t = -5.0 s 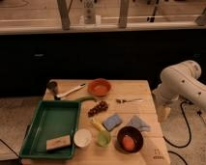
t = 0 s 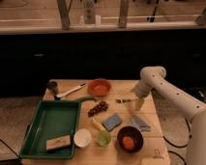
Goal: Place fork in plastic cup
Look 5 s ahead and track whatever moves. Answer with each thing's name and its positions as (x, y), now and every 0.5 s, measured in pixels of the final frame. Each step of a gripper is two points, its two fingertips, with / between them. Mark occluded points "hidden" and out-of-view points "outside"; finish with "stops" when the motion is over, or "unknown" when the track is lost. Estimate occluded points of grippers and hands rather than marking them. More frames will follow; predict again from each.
robot gripper: (137, 110)/(131, 91) (137, 111)/(131, 92) (136, 111)/(130, 92) (136, 112)/(129, 93) (135, 112)/(128, 93) (135, 113)/(128, 93) (135, 114)/(127, 94) (134, 114)/(126, 94) (134, 115)/(125, 95) (133, 115)/(125, 95) (133, 116)/(124, 96)

